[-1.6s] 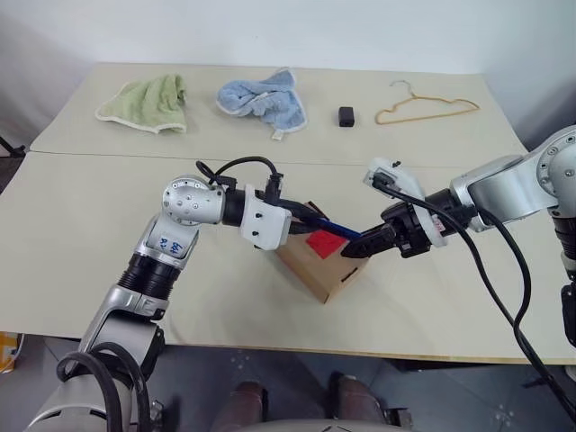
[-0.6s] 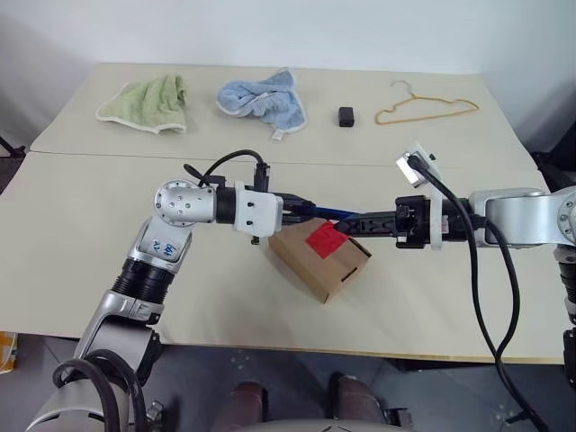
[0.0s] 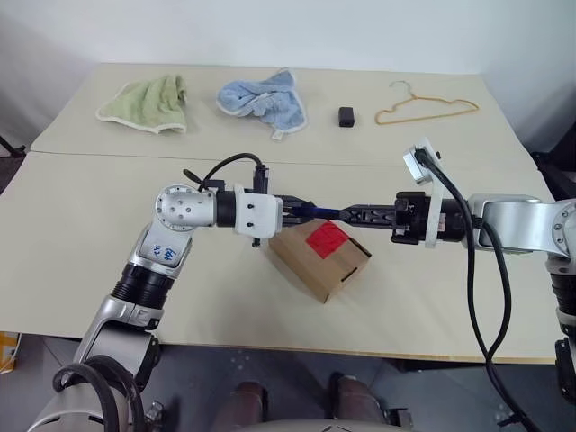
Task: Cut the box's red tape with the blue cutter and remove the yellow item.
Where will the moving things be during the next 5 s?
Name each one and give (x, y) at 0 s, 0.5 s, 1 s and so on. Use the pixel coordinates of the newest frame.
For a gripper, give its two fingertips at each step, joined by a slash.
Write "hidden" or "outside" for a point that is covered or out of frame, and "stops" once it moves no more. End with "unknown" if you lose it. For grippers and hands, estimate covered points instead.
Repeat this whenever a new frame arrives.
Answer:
blue utility cutter: (333, 214) (338, 214) (344, 214) (358, 205) (358, 199) (356, 199) (353, 198) (352, 202) (353, 213) (356, 214) (361, 216)
left gripper: (317, 207)/(315, 217) (297, 192)/(296, 214) (276, 177)/(277, 212) (285, 200)/(286, 217) (301, 230)/(300, 233) (302, 232)/(302, 234) (304, 232)/(303, 235) (304, 232)/(304, 235) (305, 233)/(304, 236) (311, 232)/(311, 235) (317, 231)/(316, 234)
right gripper: (338, 215)/(340, 213) (348, 216)/(350, 214) (358, 218)/(360, 214) (367, 208)/(370, 202) (364, 203)/(369, 194) (362, 202)/(367, 194) (358, 202)/(364, 194) (356, 206)/(362, 198) (356, 217)/(362, 210) (362, 219)/(367, 211) (369, 221)/(373, 212)

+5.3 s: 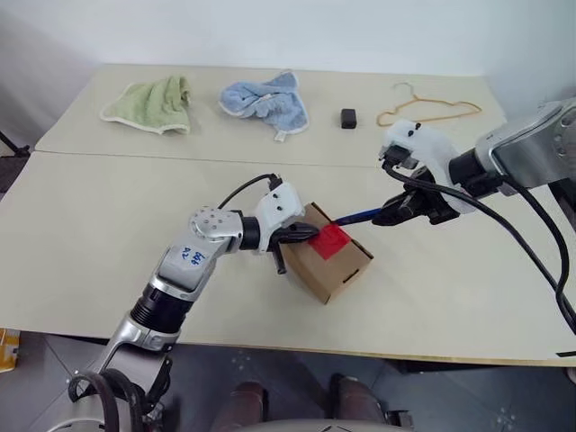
blue utility cutter: (363, 216) (360, 216) (378, 229) (410, 239) (473, 185) (470, 237) stops
cardboard box with red tape: (322, 252) (322, 252) (322, 252) (320, 254) (315, 254) (313, 254) (313, 254) (303, 255) (297, 257) stops
left gripper: (320, 230)/(319, 233) (320, 230)/(320, 233) (321, 230)/(320, 233) (310, 226)/(309, 229) (263, 201)/(262, 203) (239, 252)/(238, 255) (265, 271)/(265, 274) (274, 256)/(273, 258) (259, 253)/(258, 255) (287, 243)/(286, 245) (295, 244)/(294, 247)
right gripper: (372, 221)/(375, 212) (368, 220)/(372, 212) (389, 237)/(392, 226) (423, 248)/(428, 237) (483, 203)/(491, 196) (460, 247)/(480, 239) (389, 243)/(392, 240) (334, 264)/(334, 260) (349, 260)/(356, 251) (325, 254)/(345, 237) (324, 253)/(346, 233)

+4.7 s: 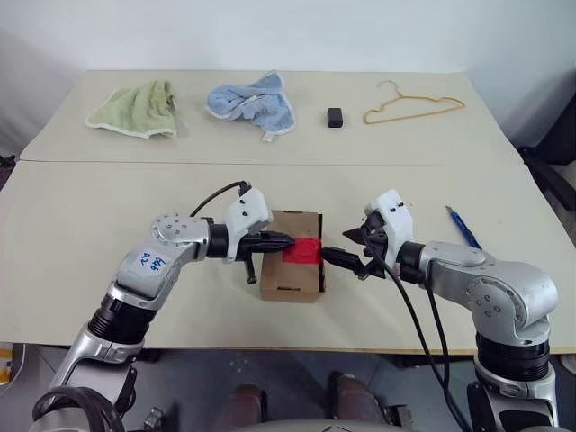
blue utility cutter: (467, 234) (468, 236) (470, 238) (470, 239) (469, 239) (467, 239) (467, 239) (469, 239) (462, 238) (458, 237) (455, 236)
cardboard box with red tape: (292, 257) (297, 257) (302, 258) (303, 259) (303, 259) (303, 260) (304, 257) (307, 252) (304, 252) (300, 253) (296, 255)
left gripper: (295, 240)/(294, 243) (294, 247)/(293, 250) (294, 253)/(293, 256) (292, 257)/(291, 260) (292, 258)/(291, 261) (294, 258)/(293, 260) (295, 258)/(295, 261) (297, 259)/(296, 262) (296, 257)/(295, 259) (293, 256)/(292, 259) (289, 256)/(288, 259)
right gripper: (319, 252)/(342, 233) (327, 253)/(349, 233) (336, 254)/(356, 233) (347, 260)/(372, 242) (338, 261)/(353, 252) (322, 265)/(328, 263) (321, 261)/(327, 259) (324, 252)/(329, 249) (320, 242)/(326, 238) (314, 242)/(320, 239) (307, 249)/(312, 246)

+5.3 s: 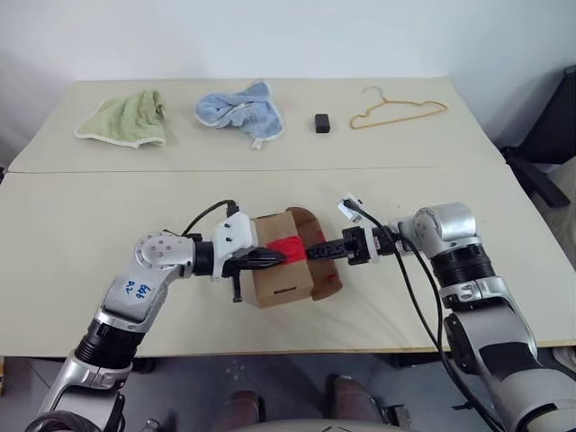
blue utility cutter: (454, 235) (445, 237) (452, 241) (476, 244) (476, 244) (478, 245) (476, 244) (472, 242) (472, 242) (480, 246) (481, 246)
cardboard box with red tape: (293, 257) (288, 258) (294, 257) (331, 248) (376, 239) (385, 238) (380, 246) (379, 246) (382, 244) (383, 247) (373, 258)
yellow and white plush toy: hidden hidden hidden hidden hidden hidden hidden hidden hidden (345, 261) (336, 270)
left gripper: (286, 257)/(285, 259) (281, 258)/(280, 260) (284, 255)/(283, 258) (309, 245)/(308, 248) (345, 243)/(344, 246) (342, 256)/(341, 258) (336, 255)/(335, 257) (341, 250)/(340, 253) (353, 245)/(352, 248) (338, 251)/(337, 254) (306, 253)/(305, 256)
right gripper: (303, 253)/(308, 251) (300, 256)/(304, 254) (309, 255)/(312, 252) (351, 245)/(354, 243) (394, 233)/(396, 230) (394, 226)/(396, 223) (383, 235)/(385, 232) (387, 233)/(389, 230) (397, 230)/(398, 227) (419, 237)/(421, 235) (411, 252)/(413, 249)

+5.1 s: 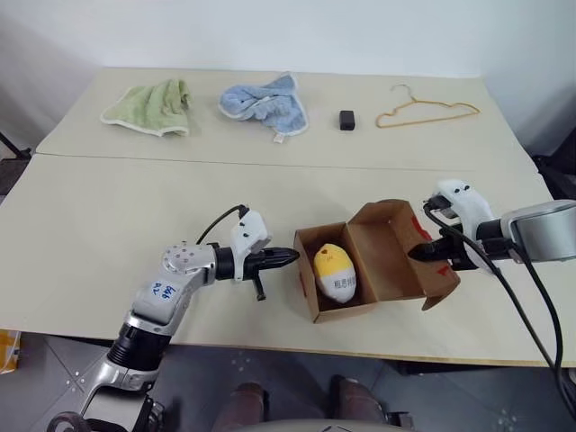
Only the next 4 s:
blue utility cutter: (481, 246) (470, 240) (470, 240) (468, 239) (462, 236) (458, 234) (454, 232) (461, 236) (459, 234)
yellow and white plush toy: (334, 273) (329, 272) (329, 271) (328, 270) (289, 254) (229, 231) (169, 208) (137, 226) (159, 227)
left gripper: (300, 253)/(299, 256) (224, 251)/(236, 274) (198, 231)/(205, 266) (285, 234)/(286, 272) (294, 240)/(294, 271) (233, 223)/(233, 242) (172, 206)/(172, 214) (111, 237)/(123, 248) (85, 260)/(116, 280)
right gripper: (407, 255)/(409, 252) (419, 230)/(445, 206) (440, 298)/(450, 239) (446, 327)/(463, 262) (423, 321)/(446, 258) (385, 303)/(404, 243) (346, 285)/(362, 228) (337, 287)/(347, 228) (353, 287)/(360, 231)

